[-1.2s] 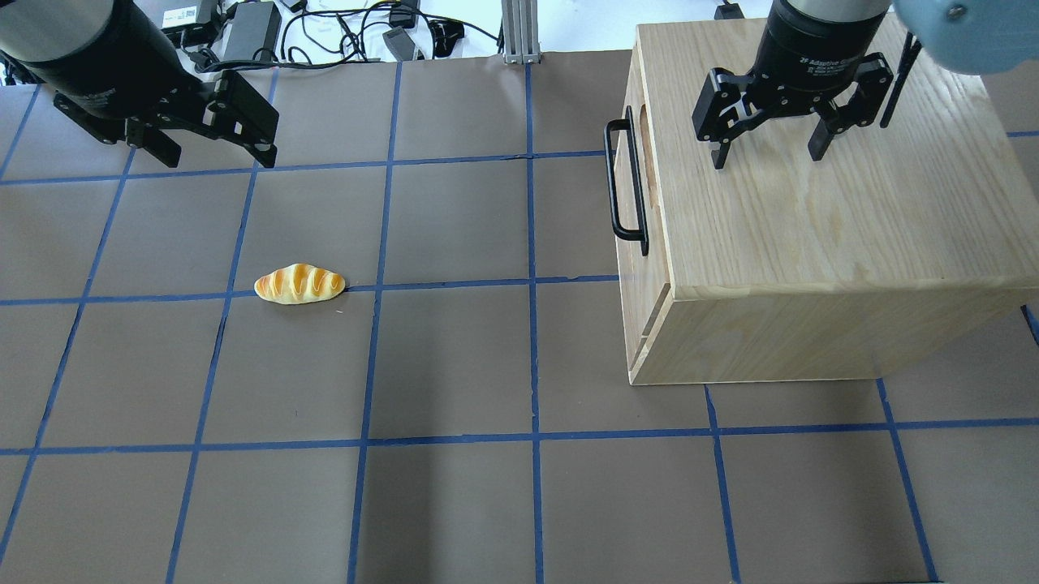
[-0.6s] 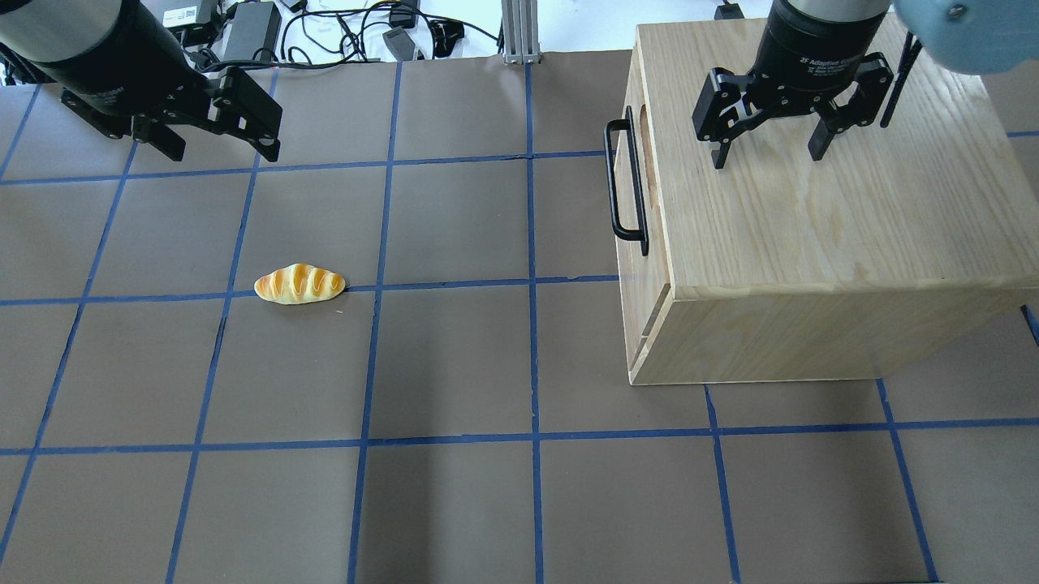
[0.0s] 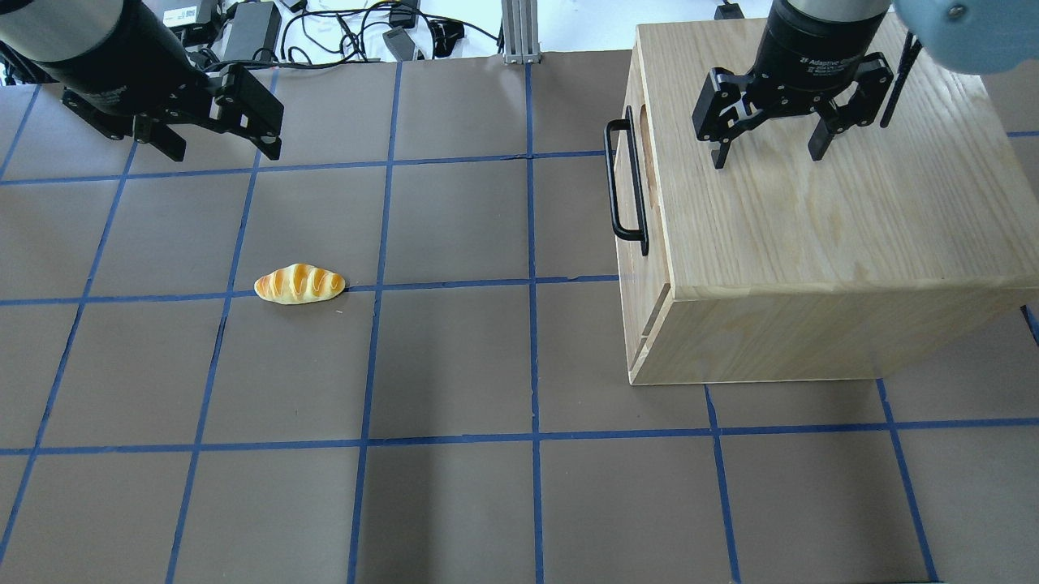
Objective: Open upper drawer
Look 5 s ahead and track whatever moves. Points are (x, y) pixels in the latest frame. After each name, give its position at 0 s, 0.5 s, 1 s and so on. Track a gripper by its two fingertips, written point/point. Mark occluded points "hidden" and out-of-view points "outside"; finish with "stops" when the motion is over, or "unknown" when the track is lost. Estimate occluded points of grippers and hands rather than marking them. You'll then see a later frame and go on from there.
wooden upper drawer with black handle: (773, 191) (773, 191) (773, 191) (773, 191) (773, 191) (773, 191) (771, 191) (767, 191) (760, 191) (734, 192) (700, 193)
robot's left gripper: (186, 153)/(275, 152) (221, 162)/(308, 152) (403, 174)/(477, 143) (521, 193)/(587, 156) (548, 204)/(613, 167) (551, 209)/(616, 177) (551, 210)/(616, 181) (547, 213)/(613, 190) (540, 212)/(606, 191) (517, 216)/(581, 193) (481, 209)/(545, 187)

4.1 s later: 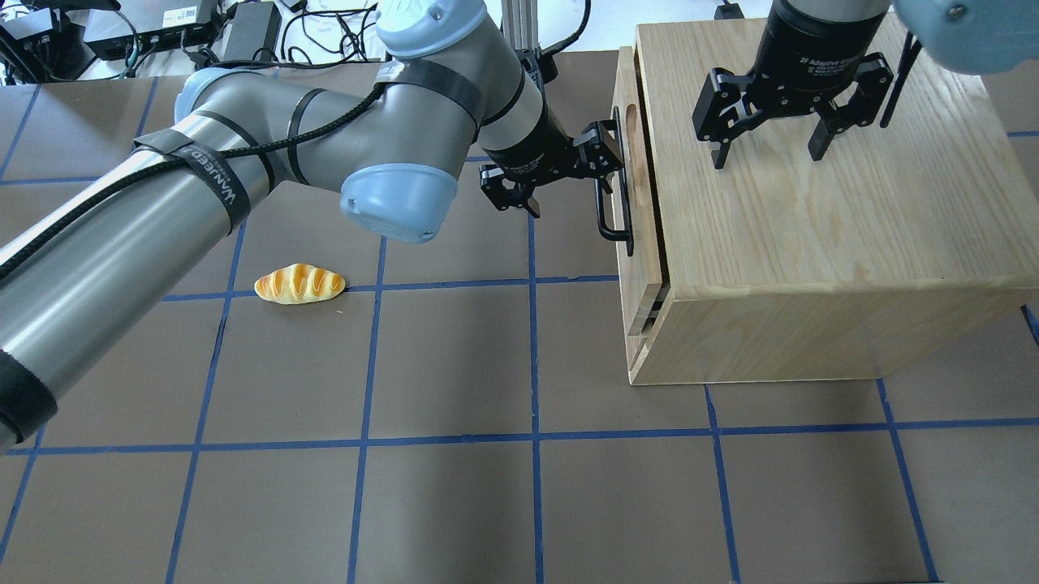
wooden upper drawer with black handle: (758, 191) (724, 192) (691, 194) (657, 195) (637, 195) (618, 195) (597, 196) (588, 196) stops
robot's left gripper: (536, 212)/(601, 191) (507, 216)/(570, 192) (473, 207)/(537, 185) (440, 206)/(504, 190) (417, 200)/(481, 185) (394, 197)/(457, 184) (378, 193)/(441, 181) (353, 189)/(416, 177) (309, 173)/(377, 164) (206, 165)/(289, 165) (191, 163)/(277, 163)

